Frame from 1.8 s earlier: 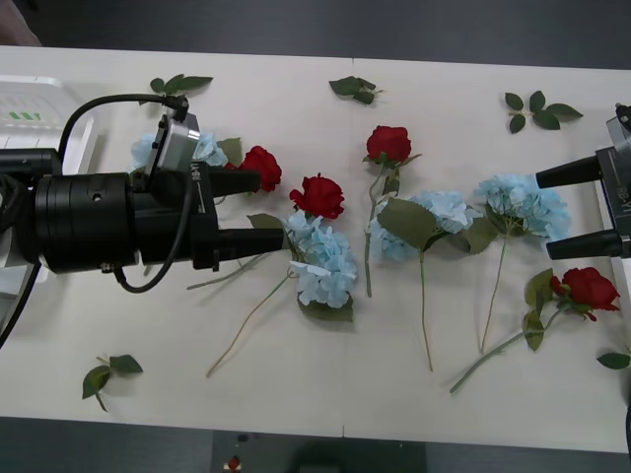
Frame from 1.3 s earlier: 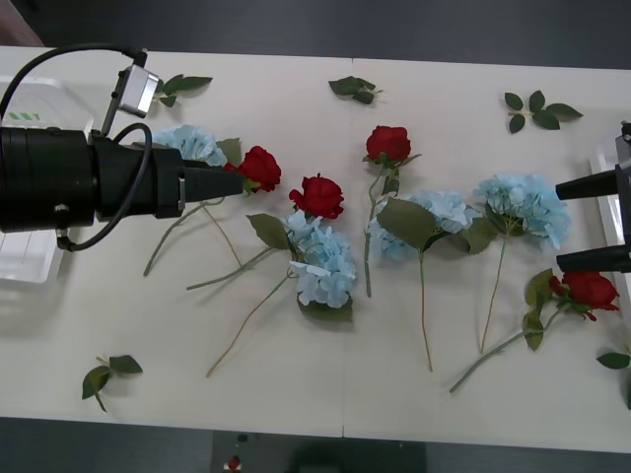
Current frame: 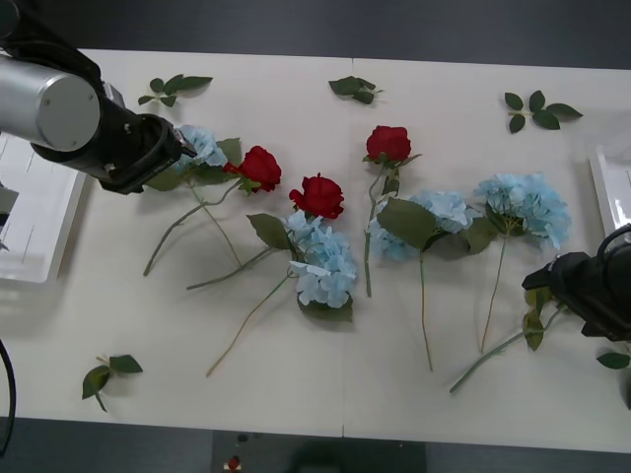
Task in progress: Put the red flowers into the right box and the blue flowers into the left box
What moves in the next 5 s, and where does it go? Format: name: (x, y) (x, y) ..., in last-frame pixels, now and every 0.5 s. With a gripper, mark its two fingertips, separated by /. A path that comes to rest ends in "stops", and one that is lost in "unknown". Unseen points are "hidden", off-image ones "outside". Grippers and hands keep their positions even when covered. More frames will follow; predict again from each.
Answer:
blue hydrangea: (190, 174) (190, 174) (190, 174) (190, 174) (189, 175) (183, 173) (178, 130) (150, 62) (72, 16) (7, 38) (5, 81)
red rose: (552, 315) (552, 315) (552, 315) (552, 315) (552, 315) (552, 315) (553, 316) (552, 318) (543, 316) (572, 275) (629, 254)
robot's left gripper: (191, 152)/(144, 184) (192, 162)/(149, 192) (206, 176)/(162, 200) (216, 187)/(172, 211) (200, 195)/(181, 206) (189, 200)/(188, 200) (185, 157)/(185, 157) (162, 83)/(162, 83) (79, 10)/(78, 10) outside outside
robot's right gripper: (529, 286)/(581, 327) (522, 297)/(568, 344) (514, 294)/(556, 342) (525, 295)/(565, 343) (531, 301)/(567, 349) (512, 306)/(546, 355) (514, 306)/(547, 354) (523, 320)/(537, 341) (529, 334)/(530, 334) (563, 291)/(563, 291) outside

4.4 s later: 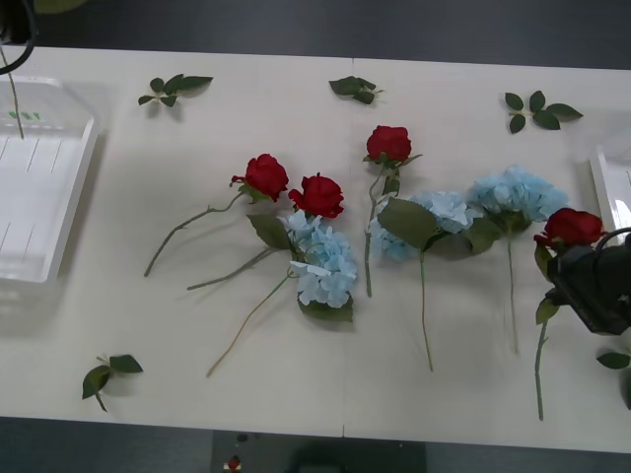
blue hydrangea: (8, 30) (6, 71) (2, 119) (5, 137) (7, 155) (10, 173) stops
red rose: (558, 280) (629, 254) hidden hidden hidden hidden hidden hidden hidden hidden hidden
robot's left gripper: outside outside outside outside (5, 92)/outside (105, 128)/(54, 131) (186, 161)/(137, 147) (224, 197)/(180, 168) (234, 199)/(192, 171) (241, 208)/(204, 178) (240, 209)/(211, 185)
robot's right gripper: (551, 299)/(552, 299) outside outside outside outside outside outside (575, 232)/(629, 232) (523, 263)/(572, 258) (495, 273)/(542, 270) (496, 272)/(528, 270)

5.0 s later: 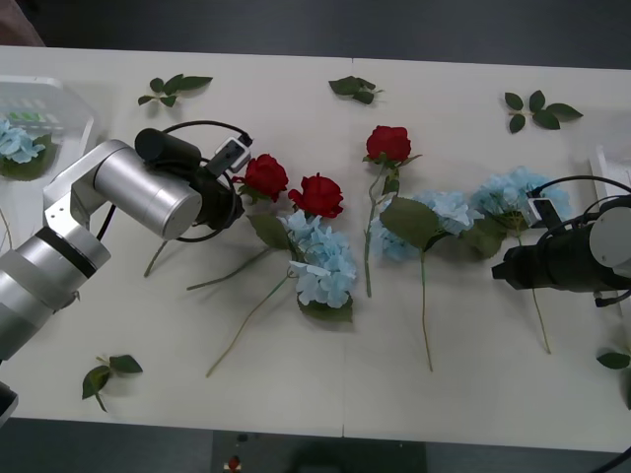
red rose: (235, 200) (233, 195) (252, 174) (291, 138) (330, 102) (373, 83) (409, 85) (438, 86) (438, 81) (438, 77) (456, 73)
robot's left gripper: (240, 209)/(211, 185) (229, 202)/(227, 201) (247, 180)/(246, 180) (252, 127)/(252, 127) (318, 83)/(318, 83) (415, 87)/(414, 88) (456, 88)/(455, 88) (454, 81)/(454, 81) (452, 76)/(451, 76) (449, 72)/(448, 72) (478, 48)/(426, 76)
robot's right gripper: (496, 272)/(528, 270) (512, 269)/(512, 269) (507, 266)/(517, 266) (504, 261)/(547, 256) (513, 252)/(543, 242) (516, 225)/(526, 209) (492, 208)/(495, 200) (459, 184)/(464, 182) (441, 183)/(443, 182) stops

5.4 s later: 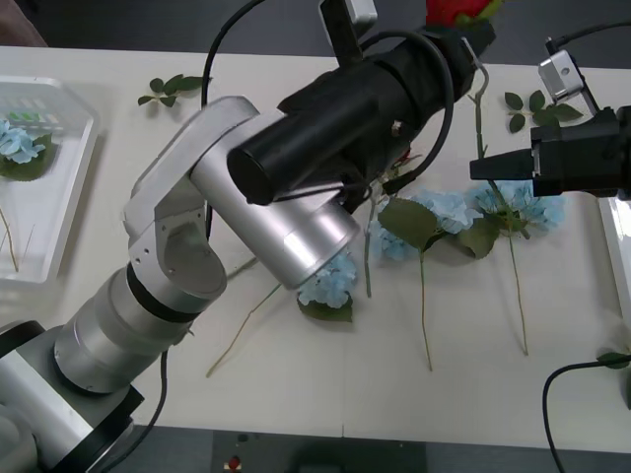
red rose: (286, 224) (286, 224) (286, 224) (286, 224) (286, 224) (286, 224) (286, 224) (287, 223) (287, 222) (288, 221) (277, 179)
blue hydrangea: (300, 278) (300, 278) (300, 278) (300, 278) (300, 278) (300, 278) (301, 280) (301, 281) (301, 281) (302, 282) (297, 246)
robot's left gripper: (483, 24)/(413, 76) (338, 68)/(288, 100) (260, 162)/(210, 161) (234, 161)/(184, 146) (257, 186)/(211, 164) (273, 201)/(231, 175) (297, 225)/(258, 193) (311, 235)/(273, 205) (302, 224)/(288, 213) (299, 210)/(298, 210) (312, 143)/(312, 143)
robot's right gripper: (473, 168)/(473, 168) (570, 166)/(570, 166) outside outside outside outside outside (611, 221)/outside (545, 236)/(595, 232) (510, 253)/(556, 247) (507, 256)/(552, 250)

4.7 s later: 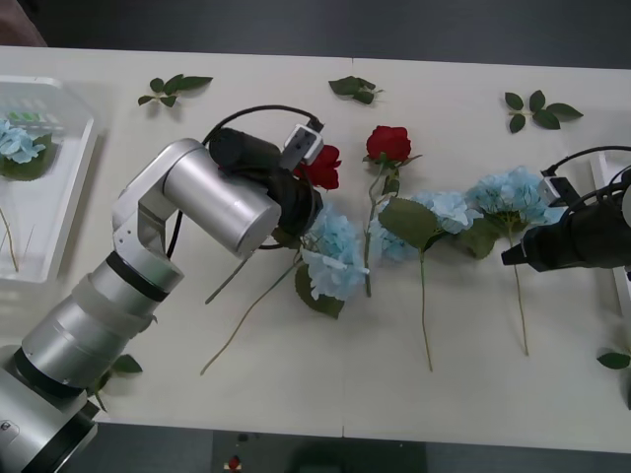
red rose: (288, 205) (272, 166) (256, 127) (275, 201) (273, 203) (273, 203) stops
blue hydrangea: (306, 268) (293, 236) (280, 203) (272, 230) (268, 230) (268, 230) (268, 230) (268, 230) (268, 229) stops
robot's left gripper: (300, 196)/(300, 195) (303, 120)/(302, 119) (269, 115)/(268, 115) (264, 159)/(233, 142) (270, 161)/(218, 132) (238, 168)/(190, 132) (241, 218)/(203, 178) (265, 240)/(234, 197) (261, 245)/(244, 218) (249, 235)/(246, 231) (251, 230)/(251, 230)
robot's right gripper: (507, 258)/(553, 253) (520, 253)/(561, 245) (563, 230)/(590, 215) (562, 224)/(582, 209) (549, 240)/(575, 229) (521, 247)/(562, 246) (499, 250)/(542, 247) (493, 271)/(537, 268) (488, 270)/(533, 267) (509, 266)/(521, 265) (513, 266)/(514, 266)

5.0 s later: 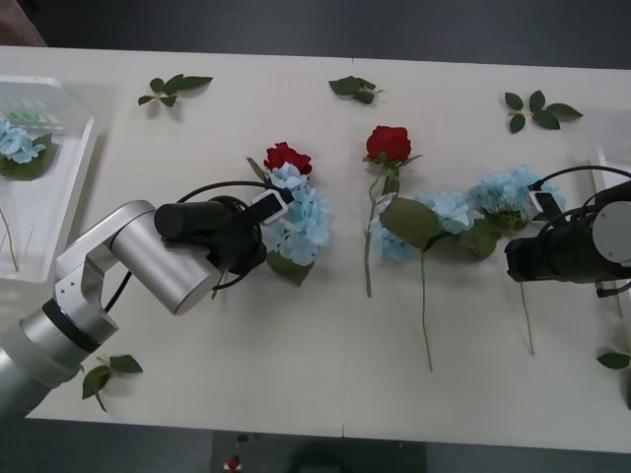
blue hydrangea: (272, 226) (258, 199) (49, 106) hidden (3, 213) (3, 213) (3, 213) (3, 213) (3, 213) hidden hidden
blue hydrangea: (514, 233) (521, 226) (525, 208) (494, 164) (466, 111) (415, 69) (360, 42) (329, 34) stops
robot's left gripper: (253, 230)/(253, 230) (232, 209)/(232, 209) (25, 131)/(24, 130) outside outside outside (15, 136)/outside (121, 148)/(85, 137) (275, 175)/(240, 154) (355, 192)/(311, 168) (347, 182)/(341, 178)
robot's right gripper: (512, 266)/(513, 266) (524, 257)/(524, 257) (531, 242)/(531, 242) (511, 216)/(511, 216) (469, 172)/(469, 172) (407, 120)/(407, 120) (356, 67)/(356, 67) (330, 53)/(330, 54) (321, 62)/(321, 62) stops

